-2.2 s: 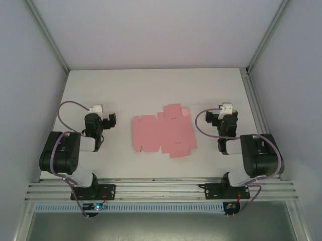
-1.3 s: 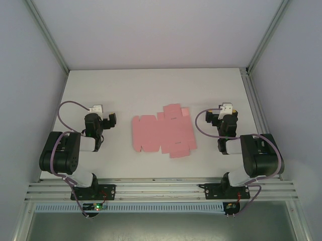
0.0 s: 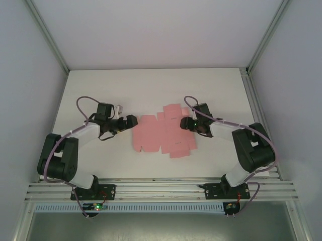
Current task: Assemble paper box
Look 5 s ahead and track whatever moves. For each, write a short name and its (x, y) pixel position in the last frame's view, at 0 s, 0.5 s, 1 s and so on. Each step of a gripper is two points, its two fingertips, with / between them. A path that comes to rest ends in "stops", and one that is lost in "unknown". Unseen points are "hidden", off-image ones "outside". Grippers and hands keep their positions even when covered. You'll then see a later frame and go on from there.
pink paper box: (165, 131) (166, 131) (168, 128) (170, 122) (169, 114) (162, 115) (156, 116) (156, 125) (159, 134) (157, 137) (156, 135)
robot's left gripper: (125, 127)/(137, 121) (134, 128)/(143, 123) (146, 123)/(147, 122) (148, 113)/(148, 112) (141, 111)/(141, 111) (136, 113)/(136, 113) (121, 112)/(131, 111) (103, 109)/(120, 104) (117, 113)/(134, 112) (124, 114)/(139, 114) (129, 113)/(143, 113)
robot's right gripper: (182, 123)/(191, 124) (183, 122)/(191, 125) (183, 122)/(190, 125) (185, 123)/(192, 124) (192, 124)/(196, 119) (191, 123)/(192, 122) (184, 119)/(184, 119) (177, 110)/(177, 110) (168, 112)/(168, 112) (164, 111)/(164, 111) (165, 111)/(165, 111)

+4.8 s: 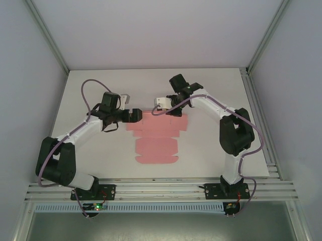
pink paper box: (156, 136) (154, 134) (154, 133) (153, 132) (152, 133) (153, 128) (151, 125) (150, 122) stops
robot's left gripper: (126, 114)/(141, 113) (129, 112)/(144, 111) (124, 107)/(141, 107) (115, 113)/(133, 112) (124, 111)/(141, 110) (120, 111)/(137, 108) (101, 128)/(117, 120) (111, 122)/(125, 115) (121, 119)/(134, 114) (125, 121)/(139, 117) (111, 122)/(127, 116)
robot's right gripper: (165, 111)/(165, 111) (163, 112)/(163, 111) (163, 110)/(163, 110) (163, 110)/(163, 110) (163, 112)/(163, 112) (165, 107)/(165, 107) (166, 104)/(166, 104) (165, 105)/(165, 105) (164, 107)/(164, 107) (165, 108)/(165, 108) (164, 105)/(164, 105)

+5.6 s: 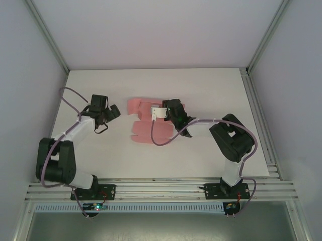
pink paper box: (153, 119) (154, 119) (156, 119) (158, 120) (157, 122) (158, 126) (159, 128) (160, 128) (161, 130) stops
robot's left gripper: (100, 119)/(115, 111) (120, 105)/(128, 101) (133, 113)/(138, 111) (141, 105)/(145, 106) (140, 111)/(145, 113) (141, 114)/(145, 116) (143, 114)/(147, 115) (141, 119)/(148, 122) (136, 117)/(146, 121) (116, 110)/(130, 110) (131, 120)/(138, 121)
robot's right gripper: (163, 101)/(163, 101) (163, 101)/(163, 101) (165, 102)/(165, 102) (166, 103)/(166, 103) (165, 105)/(165, 105) (166, 108)/(166, 108) (166, 109)/(166, 109) (167, 109)/(167, 109) (167, 110)/(167, 110) (166, 114)/(166, 114) (167, 115)/(167, 115)

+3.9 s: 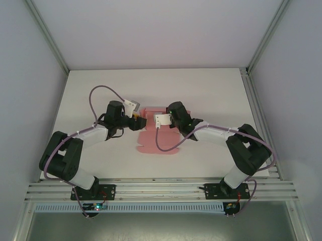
pink paper box: (160, 130) (161, 130) (161, 131) (161, 130) (161, 129) (161, 128) (159, 126) (158, 125) stops
robot's left gripper: (140, 116)/(147, 119) (121, 111)/(136, 112) (126, 116)/(134, 117) (138, 119)/(144, 121) (142, 117)/(149, 121) (146, 115)/(153, 118) (150, 111)/(153, 113) (150, 110)/(154, 111) (149, 109)/(150, 109) (147, 110)/(148, 111) (147, 111)/(148, 111)

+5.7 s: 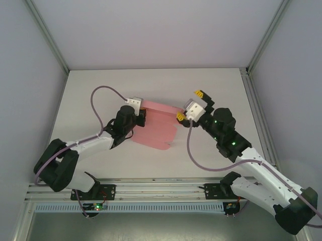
pink paper box: (157, 124) (155, 128) (155, 130) (156, 129) (157, 125) (158, 118) (157, 110) stops
robot's left gripper: (144, 108)/(144, 108) (145, 111)/(146, 111) (145, 111)/(146, 112) (147, 113)/(148, 113) (146, 113)/(147, 113) (141, 106)/(142, 106) (139, 103)/(140, 103) (142, 102)/(142, 102) (143, 103)/(144, 103) (140, 103)/(140, 102) (139, 103)/(140, 103)
robot's right gripper: (179, 110)/(194, 93) (175, 109)/(190, 93) (173, 116)/(187, 100) (172, 117)/(185, 101) (168, 107)/(183, 93) (179, 104)/(199, 95) (187, 109)/(200, 110) (180, 101)/(192, 101) (175, 101)/(185, 101) (168, 101)/(176, 102) (167, 101)/(173, 102)

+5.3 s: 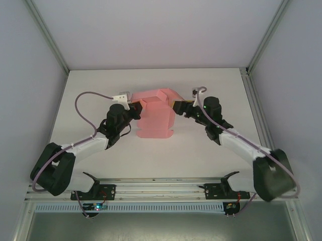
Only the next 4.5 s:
pink paper box: (156, 111) (156, 114) (156, 118) (155, 118) (154, 117) (159, 110) (162, 106) (165, 102) (162, 110) (161, 112)
robot's left gripper: (140, 101)/(140, 101) (143, 102)/(143, 102) (144, 105)/(145, 105) (144, 106)/(144, 106) (142, 106)/(142, 106) (144, 106)/(144, 106) (146, 106)/(147, 106) (145, 106)/(145, 105) (143, 107)/(144, 107) (150, 107)/(151, 107)
robot's right gripper: (173, 101)/(181, 101) (199, 101)/(213, 98) (184, 103)/(190, 98) (167, 114)/(171, 108) (163, 111)/(169, 105) (170, 94)/(170, 93) (174, 87)/(174, 87) (172, 84)/(172, 84) (164, 97)/(181, 86) (181, 98)/(200, 89)

